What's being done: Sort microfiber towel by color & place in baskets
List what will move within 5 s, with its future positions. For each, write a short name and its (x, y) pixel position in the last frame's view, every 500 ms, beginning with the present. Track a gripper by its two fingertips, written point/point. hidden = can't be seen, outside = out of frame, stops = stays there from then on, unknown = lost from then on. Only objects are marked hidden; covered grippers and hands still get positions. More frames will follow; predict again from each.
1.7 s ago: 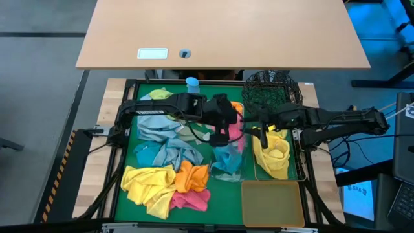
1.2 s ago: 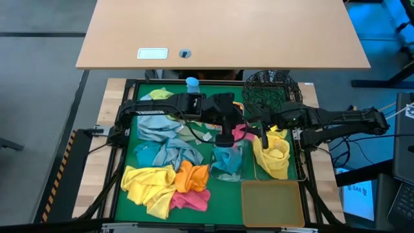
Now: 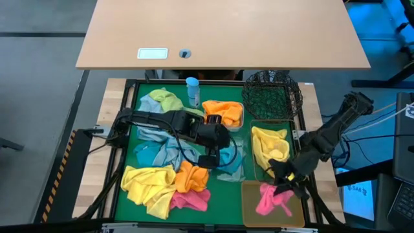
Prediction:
pink towel: (273, 199) (267, 198) (262, 201) (259, 206) stops
pink towel: (191, 199) (191, 199) (191, 199) (191, 199) (192, 199) (198, 197) (220, 184) (242, 170) (245, 169) (260, 188) (271, 200)
robot's left gripper: (223, 143)/(222, 149) (208, 170)/(207, 176) (200, 184)/(200, 190) (193, 197)/(193, 203) (185, 196)/(184, 202) (188, 192)/(188, 193) (219, 171)/(219, 172) (243, 158)/(243, 158) (248, 164)/(248, 165) (239, 165)/(239, 171) (218, 175)/(217, 181)
robot's right gripper: (272, 195)/(271, 194) (270, 196)/(269, 194) (271, 198)/(267, 191) (271, 199)/(267, 191) (271, 199)/(268, 191) (270, 198)/(267, 190) (255, 186)/(252, 177) (248, 165)/(248, 155) (248, 165)/(248, 160) (258, 188)/(258, 187) (272, 192)/(272, 192)

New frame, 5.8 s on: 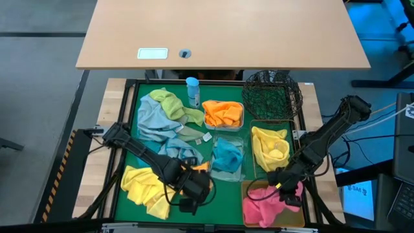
yellow towel: (146, 182) (146, 182) (146, 182) (146, 182) (152, 180) (172, 173) (197, 167) (213, 165) (219, 169) stops
pale yellow towel: (158, 199) (158, 199) (158, 199) (158, 199) (161, 199) (165, 197) stops
robot's left gripper: (196, 183)/(196, 189) (175, 184)/(176, 189) (164, 177)/(165, 182) (168, 180)/(168, 182) (179, 177)/(179, 177) (207, 157)/(207, 157) (232, 147)/(232, 147) (240, 145)/(240, 145) stops
robot's right gripper: (281, 201)/(280, 200) (277, 203)/(275, 197) (277, 204)/(276, 197) (277, 204)/(276, 197) (262, 196)/(259, 188) (242, 162)/(243, 153) (232, 153)/(233, 144) (229, 158)/(227, 149) (237, 174)/(232, 166) (236, 174)/(233, 168) (233, 169)/(233, 169)

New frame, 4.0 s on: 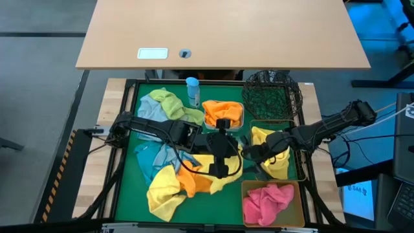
yellow towel: (219, 169) (221, 169) (223, 169) (223, 169) (222, 172) (222, 173) (224, 173) (225, 173) (224, 174) (226, 173) (231, 167)
robot's left gripper: (239, 148)/(239, 148) (239, 147)/(239, 147) (239, 147)/(239, 147) (239, 147)/(239, 147) (224, 148)/(224, 148) (223, 148)/(223, 148) (227, 150)/(227, 150) (237, 150)/(237, 150) (228, 158)/(228, 158) (240, 155)/(240, 155) (236, 147)/(236, 152)
robot's right gripper: (237, 174)/(232, 166) (236, 174)/(233, 168) (233, 169)/(233, 169) (238, 171)/(237, 169) (242, 176)/(237, 167) (247, 181)/(241, 172) (241, 165)/(238, 156) (238, 165)/(235, 156) (241, 169)/(237, 160) (239, 165)/(236, 156) (243, 156)/(243, 156)

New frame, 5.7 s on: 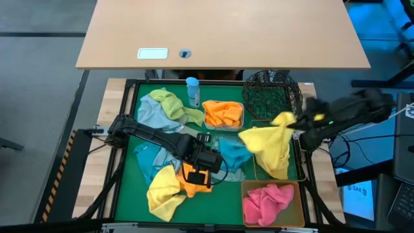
yellow towel: (268, 138) (283, 137) (279, 142) (274, 146) (270, 150) stops
pale yellow towel: (165, 194) (165, 194) (165, 194) (165, 194) (165, 194) (165, 194) (165, 196) (165, 197) (166, 197) (179, 188) (197, 167)
robot's left gripper: (207, 157)/(206, 162) (206, 158)/(204, 163) (201, 166)/(200, 172) (191, 167)/(190, 172) (184, 166)/(184, 171) (176, 173)/(176, 178) (176, 175)/(174, 180) (174, 178)/(173, 181) (172, 181)/(172, 181) (183, 172)/(183, 172) (199, 139)/(199, 139)
robot's right gripper: (287, 127)/(287, 127) (305, 127)/(305, 127) (299, 132)/(299, 131) (280, 149)/(280, 149) (272, 153)/(272, 152) (271, 157)/(272, 150) (270, 158)/(272, 150) (271, 158)/(272, 150) (269, 165)/(269, 157) (255, 166)/(253, 157) (238, 155)/(236, 144)

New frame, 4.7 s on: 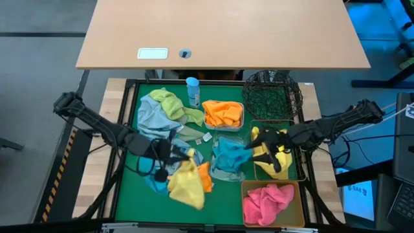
pale yellow towel: (187, 183) (203, 156) (201, 142) (200, 142) (200, 142) (218, 136) (249, 132) (270, 144) (276, 152) stops
robot's left gripper: (192, 160)/(192, 160) (201, 128)/(201, 128) (201, 124)/(201, 124) (202, 128)/(202, 128) (202, 129)/(201, 130) (201, 133)/(201, 137) (201, 133)/(201, 137) (201, 133)/(201, 137) (201, 123)/(201, 126) (185, 110)/(187, 112) (172, 110)/(174, 113)
robot's right gripper: (248, 160)/(244, 149) (229, 154)/(228, 142) (209, 150)/(210, 139) (197, 144)/(201, 133) (197, 136)/(197, 136) (219, 129)/(219, 129) (262, 126)/(262, 126) (279, 136)/(279, 136) (265, 151)/(265, 150) (265, 157)/(265, 156) (265, 160)/(266, 157)

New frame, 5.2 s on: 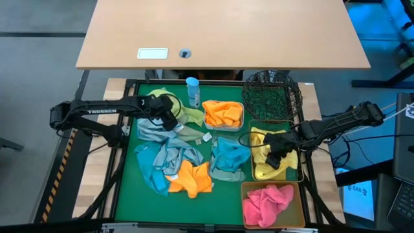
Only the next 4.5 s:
light green towel: (169, 104) (169, 104) (170, 104) (177, 107) (198, 124) (202, 136) (201, 139) (200, 141) (199, 146) (209, 140)
robot's left gripper: (169, 111)/(172, 115) (169, 111)/(174, 115) (174, 113)/(174, 114) (187, 110)/(187, 110) (200, 113)/(200, 113) (201, 126)/(201, 126) (201, 132)/(201, 132) (201, 133)/(201, 133) (207, 133)/(207, 133) (208, 126)/(208, 129)
robot's right gripper: (266, 163)/(268, 159) (262, 160)/(264, 156) (259, 149)/(259, 144) (244, 128)/(246, 120) (221, 135)/(222, 127) (207, 125)/(209, 117) (206, 139)/(205, 131) (206, 140)/(205, 132) (206, 139)/(205, 132) (212, 135)/(211, 134)

